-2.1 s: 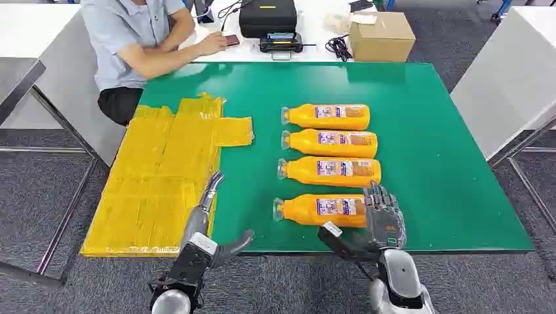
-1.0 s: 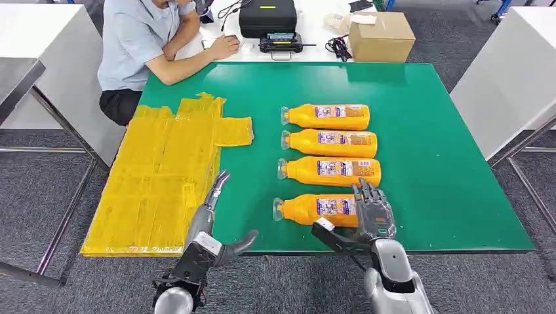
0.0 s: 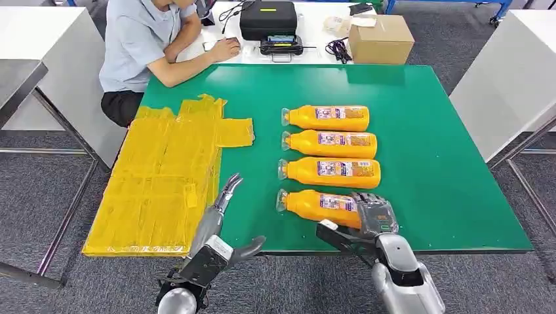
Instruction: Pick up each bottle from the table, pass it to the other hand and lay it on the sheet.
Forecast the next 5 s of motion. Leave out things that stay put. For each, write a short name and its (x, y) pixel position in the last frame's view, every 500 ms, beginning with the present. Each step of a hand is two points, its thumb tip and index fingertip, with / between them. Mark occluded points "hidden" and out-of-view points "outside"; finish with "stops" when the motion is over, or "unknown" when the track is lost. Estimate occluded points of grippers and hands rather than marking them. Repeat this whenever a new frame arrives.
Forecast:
orange detergent bottle: (332, 208) (333, 208) (314, 190) (290, 181) (273, 183) (266, 188) (241, 204) (237, 207) (234, 210) (231, 204) (228, 196)
left robot hand: (264, 239)/(242, 177) (265, 239)/(242, 176) (252, 228)/(225, 173) (249, 224)/(223, 175) (257, 230)/(235, 180) (257, 228)/(235, 179) (250, 216)/(227, 177) (249, 215)/(226, 180) (246, 214)/(229, 179) (246, 211)/(226, 174) (246, 206)/(223, 168)
right robot hand: (343, 227)/(352, 194) (346, 229)/(354, 196) (326, 220)/(338, 181) (301, 216)/(315, 175) (286, 219)/(299, 179) (282, 223)/(292, 183) (268, 232)/(270, 192) (265, 235)/(262, 193) (260, 237)/(258, 198) (263, 240)/(262, 199) (268, 242)/(269, 199)

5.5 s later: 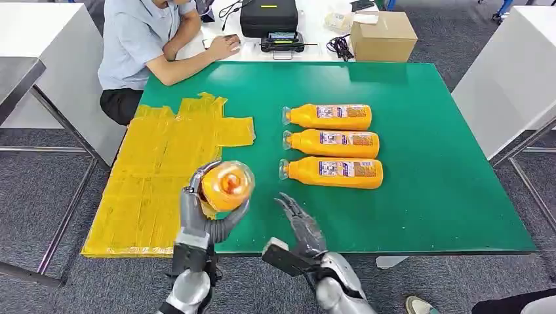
orange detergent bottle: (225, 188) (186, 197) (165, 207) (168, 213) (181, 202) (194, 186) (193, 188) (192, 193) stops
left robot hand: (247, 202)/(219, 161) (211, 213)/(193, 170) (193, 222)/(193, 181) (195, 228)/(200, 195) (201, 221)/(209, 187) (207, 208)/(214, 174) (209, 212)/(217, 177) (216, 223)/(223, 184) (228, 238)/(239, 195) (257, 248)/(271, 198) (276, 242)/(273, 182)
right robot hand: (274, 245)/(275, 199) (304, 240)/(316, 189) (300, 239)/(317, 189) (296, 235)/(316, 185) (295, 231)/(315, 182) (295, 230)/(314, 180) (298, 231)/(316, 181) (303, 234)/(324, 185) (308, 234)/(330, 186) (324, 232)/(347, 184) (346, 226)/(365, 179)
human hand on the right: outside outside (547, 165)/(530, 182) (534, 167)/(514, 183) (510, 185)/(492, 201) (499, 195)/(483, 211) (516, 185)/(500, 202) outside outside outside outside

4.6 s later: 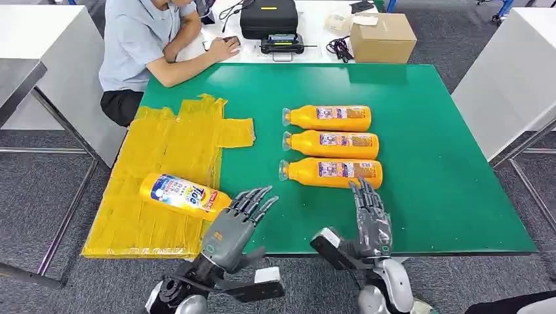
orange detergent bottle: (190, 195) (190, 195) (190, 195) (190, 195) (190, 195) (190, 195) (180, 158) (176, 117) (178, 107) stops
orange detergent bottle: (333, 173) (333, 173) (333, 173) (336, 176) (343, 185) (351, 194) (354, 198) (354, 198) (354, 197) stops
left robot hand: (264, 250)/(278, 198) (277, 243)/(273, 182) (280, 245)/(274, 182) (280, 244)/(272, 181) (280, 243)/(270, 180) (279, 242)/(268, 180) (280, 243)/(268, 179) (281, 243)/(270, 179) (283, 244)/(273, 179) (285, 244)/(276, 179) (287, 244)/(279, 179)
right robot hand: (328, 232)/(351, 183) (349, 226)/(366, 179) (356, 226)/(371, 179) (358, 225)/(373, 179) (361, 224)/(374, 179) (364, 223)/(376, 178) (369, 222)/(384, 179) (374, 220)/(390, 176) (376, 218)/(390, 176) (377, 217)/(389, 178) (378, 216)/(388, 180)
human hand on the left: (231, 39)/(241, 43) (232, 37)/(242, 41) (231, 64)/(239, 70) (232, 121)/(239, 130) (243, 149)/(252, 152) (254, 178)/(266, 174) (209, 158)/(226, 155) (183, 100)/(198, 102) (195, 72)/(206, 77) (208, 69)/(217, 74) (221, 65)/(229, 71)

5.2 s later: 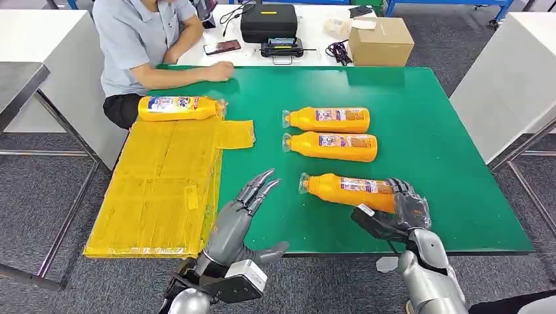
orange detergent bottle: (356, 192) (357, 191) (343, 186) (319, 183) (293, 182) (270, 183) (255, 188) (253, 190) (249, 192) (244, 190) (237, 189)
left robot hand: (288, 245)/(280, 180) (287, 242)/(275, 177) (247, 213)/(205, 152) (244, 209)/(202, 156) (253, 212)/(221, 170) (260, 213)/(230, 179) (261, 205)/(228, 175) (268, 204)/(236, 165) (271, 201)/(240, 157) (268, 196)/(247, 164) (257, 191)/(237, 162)
right robot hand: (379, 215)/(387, 180) (382, 217)/(390, 181) (370, 218)/(377, 183) (345, 215)/(355, 179) (319, 213)/(332, 174) (297, 213)/(311, 173) (285, 217)/(296, 176) (279, 218)/(289, 179) (274, 221)/(281, 180) (266, 225)/(276, 179) (261, 238)/(278, 188)
human hand on the left: (226, 63)/(234, 69) (219, 45)/(230, 49) (218, 42)/(228, 48) (218, 41)/(228, 46) (219, 40)/(229, 44) (218, 39)/(229, 43) (219, 40)/(229, 45) (220, 41)/(229, 46) (220, 41)/(229, 46) (229, 37)/(238, 41) (231, 36)/(241, 40)

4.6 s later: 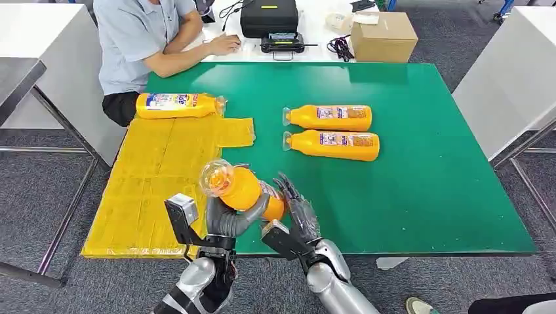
orange detergent bottle: (243, 190) (235, 189) (200, 186) (173, 194) (175, 192) (177, 193) (180, 194) (191, 199) (194, 200) (194, 200) (192, 193)
orange detergent bottle: (333, 145) (333, 145) (333, 145) (333, 145) (333, 145) (333, 147) (333, 146) (333, 145) (332, 154) (334, 190) (347, 196)
left robot hand: (268, 195)/(248, 166) (255, 190)/(234, 161) (217, 211)/(229, 175) (200, 210)/(199, 175) (202, 206)/(204, 171) (206, 200)/(212, 164) (213, 203)/(219, 166) (238, 212)/(236, 165) (258, 220)/(238, 163) (252, 220)/(215, 160) (239, 209)/(197, 158)
right robot hand: (264, 226)/(275, 179) (260, 241)/(279, 190) (273, 237)/(295, 188) (287, 231)/(312, 186) (289, 230)/(314, 186) (292, 229)/(317, 185) (294, 230)/(319, 186) (298, 233)/(325, 190) (312, 232)/(341, 190) (349, 236)/(374, 193) (362, 237)/(381, 194)
human hand on the left: (231, 36)/(241, 40) (231, 36)/(241, 40) (231, 36)/(241, 40) (231, 36)/(241, 40) (232, 37)/(241, 42) (231, 43)/(241, 50) (228, 80)/(234, 90) (202, 137)/(199, 151) (278, 131)/(287, 146) (280, 174)/(286, 185) (258, 152)/(260, 167)
human hand on the right: outside outside outside (538, 199)/(526, 219) (524, 200)/(514, 219) (516, 205)/(504, 223) outside outside outside outside outside

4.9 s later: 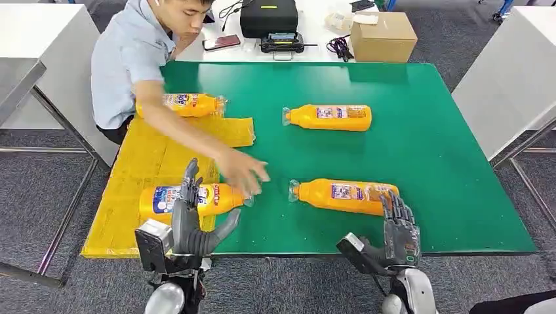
orange detergent bottle: (194, 200) (183, 166) (173, 131) stops
orange detergent bottle: (347, 196) (346, 196) (346, 195) (346, 190) (347, 189) (330, 185) (310, 173) (291, 175) (274, 182) (261, 188) (256, 188)
left robot hand: (238, 210)/(196, 159) (242, 207)/(201, 157) (246, 205)/(205, 155) (252, 205)/(212, 154) (256, 207)/(217, 155) (249, 202)/(209, 155) (261, 217)/(236, 180) (274, 220)/(246, 179) (273, 210)/(242, 176) (268, 199)/(235, 173) (265, 192)/(233, 172)
right robot hand: (362, 239)/(382, 196) (358, 229)/(375, 185) (354, 219)/(368, 173) (357, 213)/(364, 175) (358, 213)/(362, 175) (344, 211)/(347, 176) (322, 205)/(334, 168) (306, 208)/(315, 172) (293, 215)/(299, 179) (281, 220)/(287, 185) (276, 221)/(283, 186)
human hand on the left: (265, 164)/(268, 180) (228, 103)/(232, 115) (190, 42)/(196, 50) (222, 49)/(229, 55) (227, 52)/(234, 58) (225, 54)/(231, 60) (227, 50)/(233, 56) stops

